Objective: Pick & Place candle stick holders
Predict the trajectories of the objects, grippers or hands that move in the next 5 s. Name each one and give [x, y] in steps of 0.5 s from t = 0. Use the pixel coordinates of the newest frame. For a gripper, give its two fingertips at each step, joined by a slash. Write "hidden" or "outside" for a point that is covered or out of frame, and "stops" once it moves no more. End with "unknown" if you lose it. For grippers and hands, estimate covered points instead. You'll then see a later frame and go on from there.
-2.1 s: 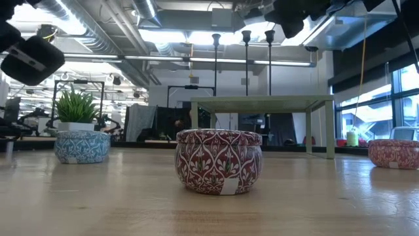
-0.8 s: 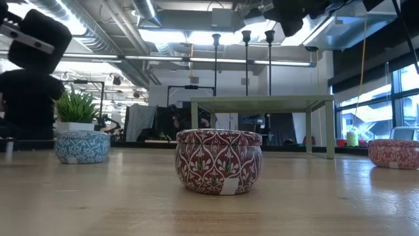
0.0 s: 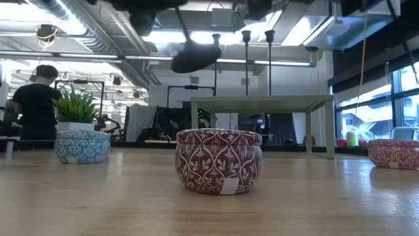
black candlestick holder: [186, 30] [190, 40] [189, 45] [187, 46] [173, 50] [162, 50] [167, 54] [170, 56] [205, 62] [239, 54] [274, 23]
robot's left gripper: outside [194, 19]/[194, 18] [191, 27]/[191, 26] [192, 27]/[192, 26] [192, 28]/[191, 24] [190, 32]/[190, 27] [190, 35]/[189, 29] [190, 37]/[189, 29] [188, 44]/[189, 36] [184, 53]/[185, 45] [183, 54]/[184, 46]
robot's right gripper: outside outside outside outside outside/[168, 2] [184, 0]/[185, 3] [193, 11]/[194, 14] [193, 11]/[194, 13] [197, 13]/[198, 16] [238, 9]/[238, 12] outside

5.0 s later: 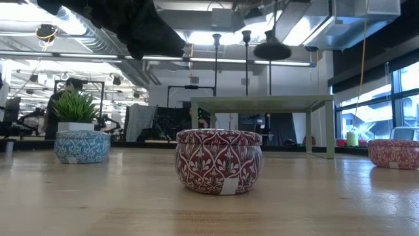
black candlestick holder: [274, 23] [306, 33] [302, 53] [298, 65] [293, 66] [292, 66] [290, 64] [293, 63] [295, 64] stops
robot's right gripper: outside [300, 4]/[301, 5] [298, 32]/[300, 32] [291, 58]/[292, 57] [288, 59]/[289, 59] [288, 61]/[290, 61] [286, 57]/[287, 57] [290, 59]/[292, 59] [293, 59]/[295, 59] [293, 60]/[295, 60] [294, 61]/[299, 61]

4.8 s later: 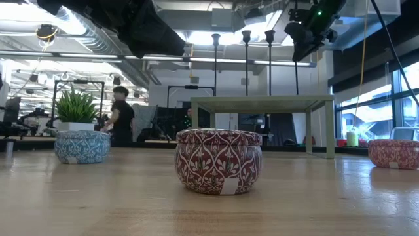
robot's left gripper: [184, 53]/[184, 46] [184, 52]/[185, 45] [198, 39]/[202, 33] [197, 47]/[201, 43] [203, 72]/[208, 69] [213, 80]/[219, 78] [216, 73]/[218, 72] [217, 71]/[217, 71] [214, 75]/[215, 74] [217, 77]/[222, 75] [217, 76]/[222, 75]
robot's right gripper: [294, 61]/[297, 61] [301, 63]/[307, 62] [321, 57]/[328, 61] [319, 50]/[321, 54] [319, 42]/[316, 48] [322, 33]/[316, 41] [323, 33]/[316, 40] [323, 33]/[314, 38] [320, 29]/[312, 35] stops

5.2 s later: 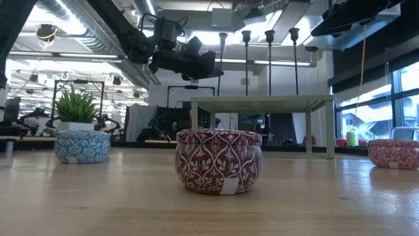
light blue patterned candle tin: [82, 147] [82, 147] [82, 147] [82, 147] [82, 147] [82, 147] [82, 147] [82, 147] [84, 147] [88, 146] [91, 146]
robot's left gripper: [219, 74]/[223, 73] [221, 68]/[222, 67] [226, 65]/[226, 65] [225, 66]/[226, 66] [223, 70]/[227, 68] [218, 74]/[223, 73] [190, 47]/[190, 42] [131, 48]/[118, 31] [92, 122]/[63, 115] [101, 126]/[72, 126] [108, 121]/[84, 120]
robot's right gripper: [320, 29]/[312, 35] [320, 29]/[312, 34] [320, 29]/[312, 34] [320, 29]/[312, 34] [317, 23]/[309, 29] [313, 16]/[306, 23] [310, 17]/[305, 28] [300, 38]/[298, 50] [303, 29]/[296, 46] stops

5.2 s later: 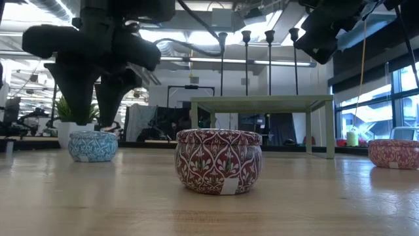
light blue patterned candle tin: [93, 146] [90, 146] [86, 146] [85, 146] [85, 146] [85, 146] [85, 146] [86, 146] [87, 146] [104, 138] [166, 98]
robot's left gripper: [107, 126]/[84, 125] [106, 135]/[82, 135] [99, 133]/[74, 134] [98, 131]/[74, 133] [105, 119]/[84, 119] [104, 120]/[85, 118] [96, 131]/[71, 131] [107, 135]/[84, 137] [100, 138]/[77, 141] [99, 147]/[76, 152] [180, 93]/[167, 92]
robot's right gripper: [302, 30]/[295, 47] [302, 30]/[295, 47] [302, 29]/[295, 47] [299, 24]/[291, 42] [299, 24]/[291, 42] [298, 23]/[291, 41] [298, 23]/[291, 41] [297, 22]/[290, 39] [298, 21]/[290, 39] [297, 21]/[290, 39] [293, 14]/[286, 32]

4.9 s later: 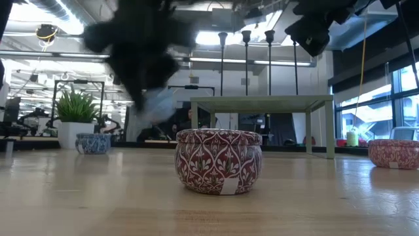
light blue patterned candle tin: [156, 106] [205, 67] [211, 86] [216, 90] stops
robot's left gripper: [157, 112]/[140, 113] [204, 71]/[206, 73] [208, 90]/[217, 89] [210, 93]/[219, 94] [213, 80]/[221, 81] [165, 43]/[168, 41] [115, 66]/[111, 64] [100, 119]/[96, 122] [93, 133]/[101, 134] [96, 135]/[108, 132] [102, 134]/[112, 128]

